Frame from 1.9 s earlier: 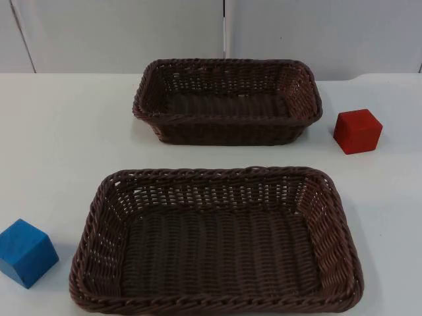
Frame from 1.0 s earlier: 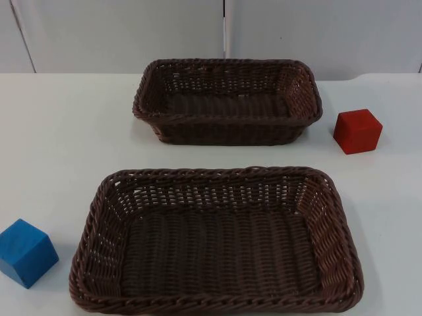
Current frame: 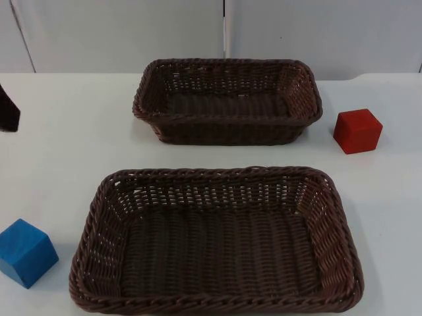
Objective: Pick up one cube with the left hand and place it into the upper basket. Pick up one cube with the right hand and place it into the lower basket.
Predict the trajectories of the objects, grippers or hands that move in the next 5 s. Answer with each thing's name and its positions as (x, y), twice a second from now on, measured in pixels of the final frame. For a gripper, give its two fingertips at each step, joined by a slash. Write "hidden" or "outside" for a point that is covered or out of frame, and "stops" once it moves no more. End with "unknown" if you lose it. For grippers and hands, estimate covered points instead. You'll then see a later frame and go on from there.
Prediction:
blue cube: (25, 253) (25, 253) (25, 253) (25, 253) (25, 253) (25, 253) (25, 253) (25, 253) (24, 255) (20, 260) (4, 238)
left gripper: (13, 130)/(18, 120) (27, 159)/(32, 147) (41, 174)/(47, 162) (55, 169)/(61, 157) (49, 172)/(56, 160) (29, 194)/(36, 182) (30, 232)/(38, 220) (37, 259)/(46, 248) (42, 270)/(52, 254) (30, 282)/(42, 254) (6, 253)/(11, 222)

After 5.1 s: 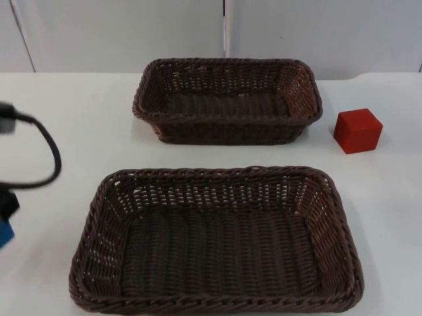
blue cube: (0, 232) hidden hidden hidden (74, 81) (131, 66) (181, 57) (197, 70) (208, 81) (210, 92) (212, 93)
left gripper: (0, 245)/(3, 214) outside outside outside (90, 98)/(87, 62) (145, 79)/(147, 50) (194, 68)/(200, 45) (207, 80)/(216, 58) (218, 91)/(226, 70) (219, 102)/(228, 81) (211, 85)/(228, 69)

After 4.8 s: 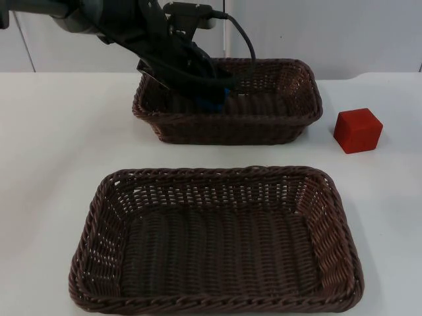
left gripper: (219, 103)/(228, 82) (200, 58)/(227, 49) (181, 14)/(226, 17) outside outside outside outside (66, 8)/(72, 0) (59, 9)/(65, 0) stops

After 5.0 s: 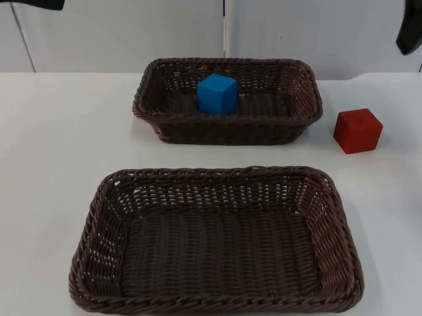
red cube: (358, 131) (358, 131) (358, 131) (358, 131) (364, 126) (383, 85) (406, 18) (398, 24) (341, 49) (290, 94) (258, 144)
right gripper: (403, 53)/(398, 44) (367, 91)/(363, 82) (343, 117)/(354, 105) (329, 135)/(358, 120) (337, 135)/(371, 120) (361, 92)/(391, 78) (382, 24)/(414, 12) (373, 31)/(406, 17) (316, 61)/(351, 40) (267, 110)/(300, 82) (238, 161)/(268, 131)

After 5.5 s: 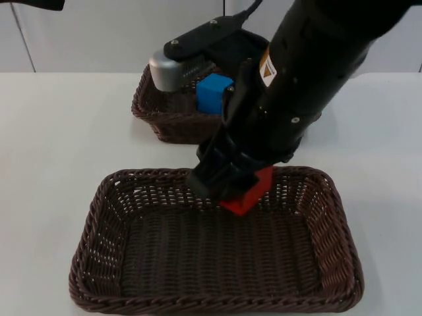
red cube: (241, 182) (228, 189) (231, 242) (231, 245) (230, 248) stops
right gripper: (225, 198)/(251, 169) (214, 205)/(236, 176) (220, 259)/(239, 228) (218, 264)/(240, 228) (217, 268)/(241, 227) (222, 225)/(246, 186) (235, 110)/(256, 84) (240, 47)/(258, 27) (253, 27)/(266, 6) (324, 37)/(333, 11) (375, 43)/(382, 14)

